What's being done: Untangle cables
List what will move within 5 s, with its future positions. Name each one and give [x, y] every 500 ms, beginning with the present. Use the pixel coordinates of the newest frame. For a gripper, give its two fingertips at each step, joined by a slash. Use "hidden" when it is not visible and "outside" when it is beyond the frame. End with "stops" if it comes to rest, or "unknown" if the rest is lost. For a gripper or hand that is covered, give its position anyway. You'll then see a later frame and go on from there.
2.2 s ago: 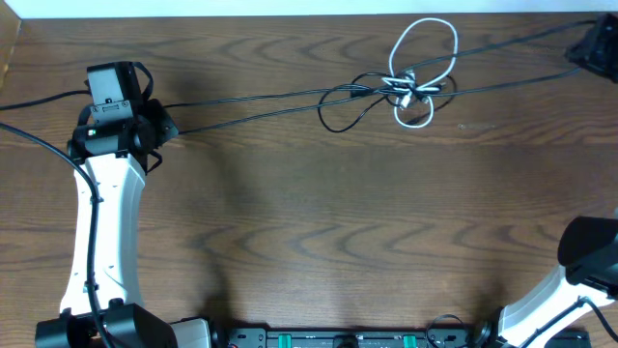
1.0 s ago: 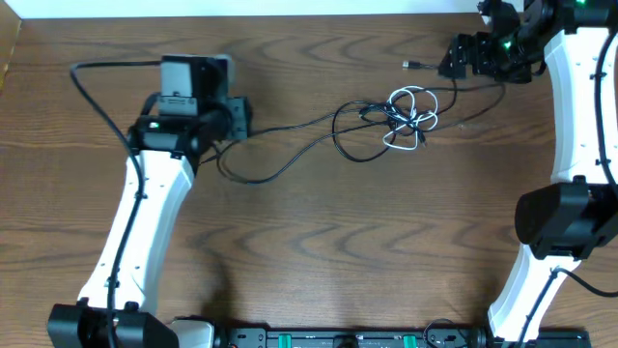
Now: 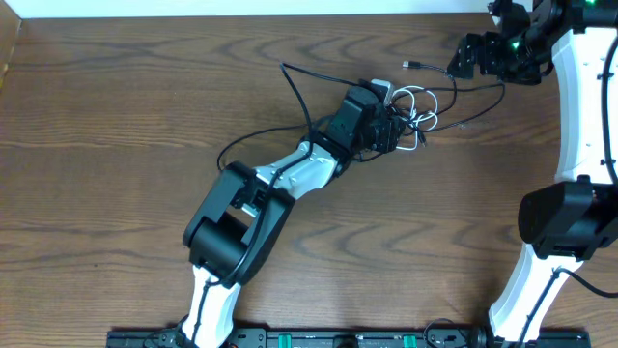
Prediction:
white cable: [411, 117] [415, 118] [394, 138] [367, 164] [352, 186] [352, 186] [352, 186] [359, 182] [353, 136] [397, 130] [399, 120]
black cable: [365, 124] [370, 123] [358, 136] [341, 151] [338, 166] [338, 166] [338, 166] [339, 161] [307, 131] [330, 131] [333, 130]
robot's left gripper: [382, 119]/[404, 122] [381, 120]/[397, 119] [368, 136]/[370, 136] [361, 127]/[363, 128] [346, 129]/[348, 129] [334, 154]/[343, 154] [335, 166]/[347, 166] [347, 164]/[349, 165] [299, 115]/[301, 115] [239, 104]/[240, 103] [236, 108]/[237, 107]
robot's right gripper: [449, 72]/[494, 77] [439, 73]/[484, 77] [435, 73]/[479, 76] [401, 80]/[427, 75] [385, 106]/[403, 99] [358, 162]/[375, 159] [367, 176]/[374, 175] [373, 174]/[373, 174] [411, 158]/[411, 158] [477, 142]/[477, 142] [471, 114]/[471, 114]

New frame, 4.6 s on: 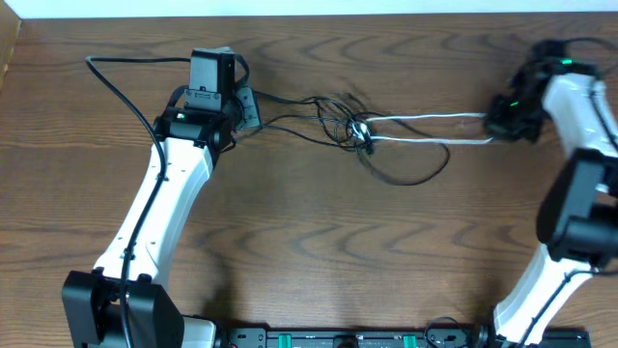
white cable: [406, 129] [397, 118] [368, 114] [364, 130] [356, 137] [302, 128] [315, 135] [319, 132] [324, 140] stops
black cable: [334, 130] [332, 130] [328, 130] [331, 130] [330, 126] [301, 117] [311, 118] [311, 122] [302, 127] stops
robot's left gripper: [236, 104]/[238, 104] [235, 110]/[237, 110] [235, 112]/[237, 112] [236, 110]/[238, 110] [280, 66]/[281, 66] [277, 41]/[279, 41] [278, 46]/[279, 47] [256, 69]/[257, 69] [227, 105]/[228, 104] [249, 106]/[250, 106] [250, 109]/[251, 108]
robot's right gripper: [494, 129]/[494, 129] [463, 114]/[463, 114] [453, 22]/[453, 22] outside [392, 50]/[421, 43] [344, 86]/[369, 71] [320, 120]/[332, 107] [342, 104]/[342, 104] [421, 34]/[421, 34] [377, 60]/[388, 53] [322, 104]/[338, 98]

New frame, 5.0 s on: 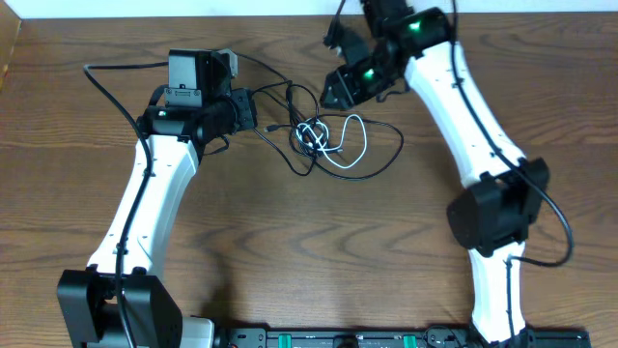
white cable: [329, 140] [329, 140] [329, 140] [329, 140] [329, 140] [342, 127] [357, 110] [371, 95] [372, 96] [351, 128] [334, 155]
black cable: [306, 127] [306, 127] [306, 127] [306, 127] [306, 127] [311, 128] [318, 131] [322, 131] [316, 128] [313, 135] [311, 140]
robot's left gripper: [250, 109]/[251, 108] [250, 109]/[251, 108] [250, 109]/[251, 109] [250, 109]/[251, 109] [250, 109]/[252, 109] [250, 110]/[251, 110] [245, 117]/[246, 117] [238, 134]/[240, 134] [235, 154]/[237, 154] [222, 149]/[223, 148] [215, 126]/[224, 124]
robot's right gripper: [322, 104]/[338, 98] [300, 136]/[310, 134] [306, 110]/[306, 110] [319, 85]/[328, 81] [298, 133]/[309, 134] [290, 131]/[290, 131] [332, 70]/[332, 70] [398, 37]/[398, 37] [423, 16]/[423, 16] outside [438, 15]/[442, 15]

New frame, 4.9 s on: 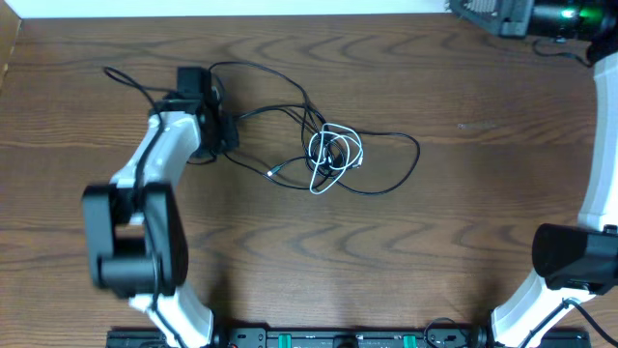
white cable: [334, 155] [334, 155] [334, 155] [335, 159] [336, 160] [337, 154] [340, 147] [342, 140] [345, 139] [317, 137] [282, 131]
black cable: [311, 140] [311, 140] [311, 140] [312, 145] [314, 148] [319, 140] [327, 128] [334, 116] [338, 119] [303, 126] [263, 121]
robot's left gripper: [222, 146]/[226, 145] [247, 117]/[271, 116] [288, 127]/[314, 129] [296, 139]/[318, 141] [307, 134]/[327, 133] [314, 133]/[316, 133] [325, 90]/[326, 89] [336, 88]/[338, 88] [338, 89]/[340, 89] [300, 91]/[302, 90] [269, 95]/[270, 95]
robot's right gripper: [449, 6]/[450, 6] [437, 35]/[458, 35] [442, 41]/[469, 41] [442, 41]/[470, 42] [439, 48]/[468, 49] [433, 57]/[462, 59] [391, 56]/[416, 52] [357, 74]/[376, 68] [360, 87]/[375, 87] [409, 100]/[416, 102] [427, 92]/[438, 94]

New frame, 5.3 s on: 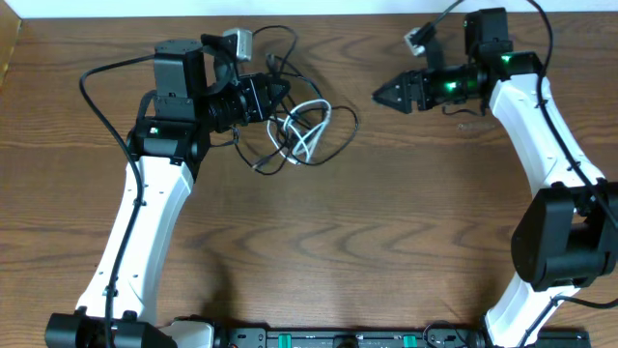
white cable: [301, 131] [304, 137] [297, 137] [307, 132] [325, 131] [293, 174] [295, 160] [308, 144] [314, 135] [314, 138] [320, 148]
black cable: [288, 113] [287, 115] [282, 110] [286, 107] [289, 121] [274, 145] [279, 120] [284, 103] [289, 95] [292, 103] [291, 124]
robot's left gripper: [286, 86]/[287, 85] [290, 87]/[291, 87] [286, 83]/[287, 83] [283, 83]/[284, 82] [244, 99]/[245, 98] [220, 111]/[222, 110] [257, 64]/[259, 63] [274, 29]/[275, 28] [282, 25]/[282, 24] [282, 27]/[283, 26] [262, 84]/[264, 83]
robot's right gripper: [372, 97]/[388, 91] [333, 117]/[341, 106] [307, 129]/[317, 115] [315, 116]/[315, 116] [369, 103]/[369, 103] [449, 78]/[449, 78] [399, 95]/[411, 93] [356, 114]/[372, 106] [333, 118]/[348, 106] [321, 118]/[324, 116] [358, 96]/[358, 96]

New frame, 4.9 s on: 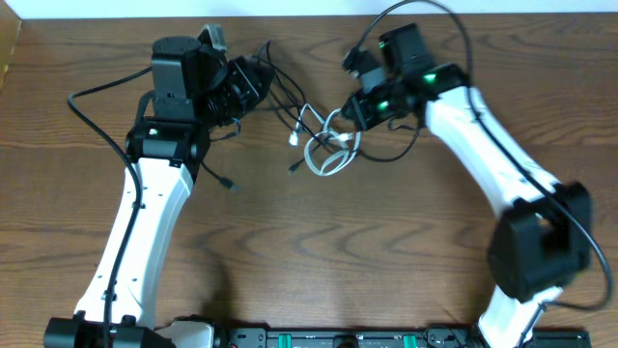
white cable: [326, 142] [295, 174] [294, 177] [297, 179] [297, 179] [297, 179] [297, 179] [299, 177] [309, 126] [305, 114] [298, 116]
black cable: [293, 120] [285, 139] [285, 140] [295, 140] [286, 142] [281, 141] [280, 141] [280, 140] [284, 136] stops
robot's left gripper: [268, 75]/[269, 74] [251, 113]/[253, 112] [223, 124]/[255, 115] [255, 148]/[288, 150] [241, 151]/[281, 154] [271, 185]/[302, 189] [287, 197]/[314, 204] [300, 200]/[302, 200] [311, 111]/[313, 111] [285, 60]/[286, 60] [268, 42]/[269, 42]
robot's right gripper: [346, 109]/[346, 109] [422, 58]/[422, 58] [417, 76]/[430, 72] [423, 78]/[447, 74] [421, 82]/[450, 77] [421, 82]/[450, 77] [421, 82]/[450, 77] [421, 83]/[450, 78] [401, 88]/[428, 83] [358, 98]/[384, 89] [342, 109]/[365, 100]

